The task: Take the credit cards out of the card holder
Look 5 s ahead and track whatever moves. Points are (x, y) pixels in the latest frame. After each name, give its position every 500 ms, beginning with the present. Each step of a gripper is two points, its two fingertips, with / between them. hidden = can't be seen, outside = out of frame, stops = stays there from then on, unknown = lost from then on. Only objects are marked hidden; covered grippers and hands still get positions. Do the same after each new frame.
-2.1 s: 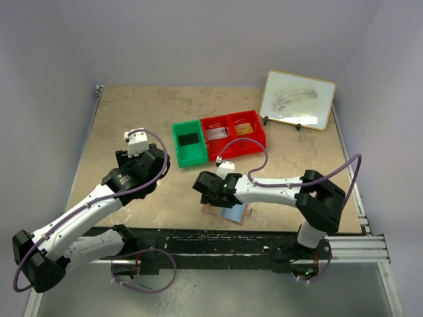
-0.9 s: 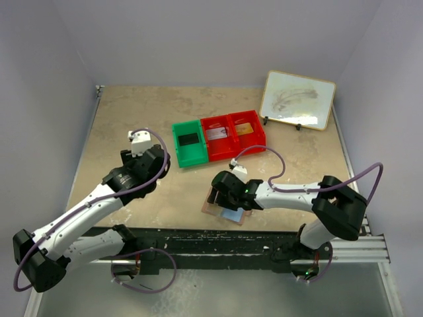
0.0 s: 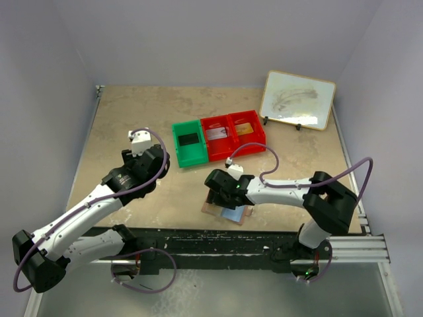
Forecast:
left gripper: (130, 165)/(157, 159) (130, 165)/(157, 159) (130, 165)/(157, 159) (146, 167)/(168, 163) (187, 185)/(196, 188) (210, 197)/(212, 204) (211, 199)/(213, 204) (213, 199)/(216, 204) (225, 201)/(225, 207) (232, 209)/(233, 214) (229, 207)/(231, 213)
right gripper: (208, 201)/(215, 205) (206, 201)/(214, 205) (205, 202)/(213, 206) (208, 201)/(217, 205) (211, 199)/(219, 204) (212, 198)/(220, 204) (212, 198)/(222, 203) (216, 196)/(227, 202) (237, 187)/(251, 198) (244, 196)/(258, 208) (242, 198)/(256, 208)

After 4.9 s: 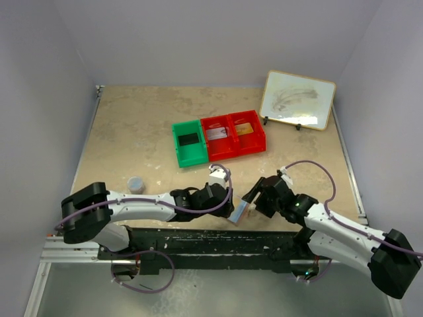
gold card with black stripe: (235, 206) (231, 206) (230, 206) (225, 209) (221, 211) (223, 207) (224, 209) (225, 209) (230, 210) stops
left gripper: (231, 207)/(232, 213) (221, 206)/(221, 212) (212, 204)/(214, 210) (212, 198)/(214, 203) (220, 189)/(222, 194) (229, 182)/(229, 189) (207, 199)/(207, 205) (211, 199)/(210, 205) (215, 200)/(214, 205) (217, 192)/(216, 197) (230, 211)/(230, 217)
right gripper: (243, 199)/(256, 209) (238, 191)/(252, 198) (233, 193)/(247, 198) (227, 204)/(242, 208) (225, 211)/(238, 217) (227, 210)/(240, 216) (224, 199)/(237, 204) (223, 203)/(238, 206) (226, 206)/(240, 209) (231, 208)/(241, 213) (233, 207)/(242, 213)

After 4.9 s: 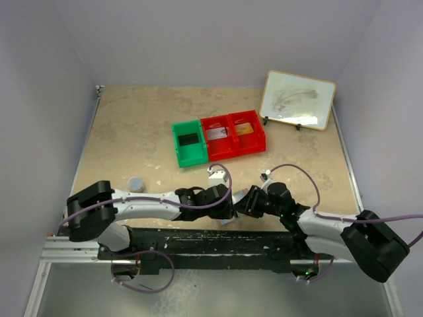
gold card with black stripe: (231, 209) (232, 209) (233, 209) (233, 209) (233, 209) (233, 209) (233, 209) (236, 206) (242, 197) (243, 196) (242, 200)
left gripper: (231, 211)/(230, 217) (228, 211)/(227, 217) (227, 211)/(227, 217) (227, 211)/(227, 217) (227, 211)/(227, 217) (227, 211)/(227, 217) (227, 211)/(226, 217) (227, 211)/(226, 216) (226, 210)/(225, 216) (223, 208)/(221, 214) (222, 206)/(220, 212)
right gripper: (233, 207)/(242, 213) (234, 206)/(241, 212) (234, 205)/(240, 211) (234, 206)/(240, 210) (235, 206)/(240, 209) (235, 204)/(241, 208) (236, 204)/(239, 207) (237, 202)/(240, 204) (243, 194)/(245, 197) (245, 193)/(246, 196) (244, 197)/(246, 200)

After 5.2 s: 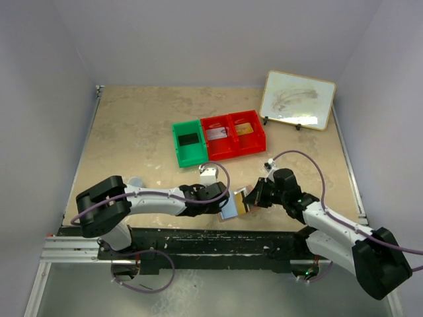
gold card with black stripe: (242, 202) (238, 187) (234, 171) (235, 151) (241, 127) (244, 106) (241, 129) hidden hidden hidden hidden
left gripper: (222, 205)/(220, 211) (197, 193)/(205, 195) (172, 180)/(189, 178) (144, 169)/(168, 164) (125, 164)/(150, 157) stops
right gripper: (243, 199)/(245, 202) (240, 185)/(242, 188) (237, 171)/(239, 174) (238, 153)/(240, 156) (244, 130)/(246, 133) (248, 109)/(250, 112) (241, 127)/(243, 129) (240, 127)/(242, 130) (239, 127)/(241, 130) (239, 128)/(240, 132) (238, 129)/(240, 135)

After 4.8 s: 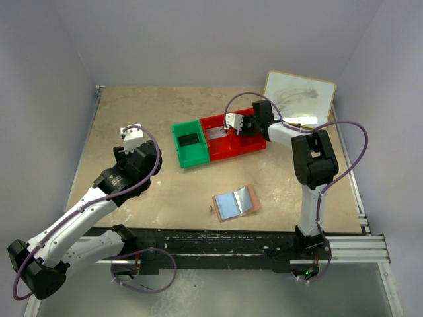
left gripper: (123, 162)/(149, 156) (125, 162)/(150, 156) (127, 162)/(153, 157) (127, 162)/(154, 157) (126, 162)/(153, 157) (127, 162)/(154, 157) (128, 162)/(155, 157) stops
right gripper: (238, 129)/(240, 134) (237, 128)/(240, 135) (235, 128)/(241, 135) (243, 119)/(252, 126) (255, 138)/(267, 140) (237, 172)/(253, 177) (228, 195)/(243, 197) (217, 211)/(229, 211) (214, 211)/(226, 210) stops

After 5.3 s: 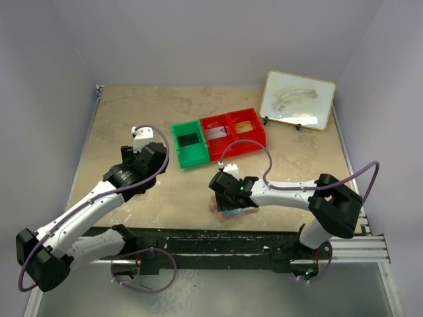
brown card holder: (235, 203) (234, 203) (231, 202) (229, 201) stops
left gripper: (130, 161)/(159, 157) (130, 161)/(159, 157) (130, 161)/(159, 157) (130, 161)/(159, 157) (131, 161)/(159, 157) (131, 161)/(160, 157) (132, 161)/(160, 157) (130, 161)/(159, 157) (106, 159)/(137, 150) (60, 153)/(95, 129) (28, 149)/(65, 111)
right gripper: (219, 210)/(227, 209) (222, 209)/(229, 207) (215, 209)/(225, 207) (211, 207)/(222, 205) (210, 205)/(221, 203) (211, 206)/(221, 204) (210, 202)/(221, 200) (215, 186)/(230, 186) (245, 162)/(261, 165) (283, 142)/(299, 148) (305, 134)/(322, 140)

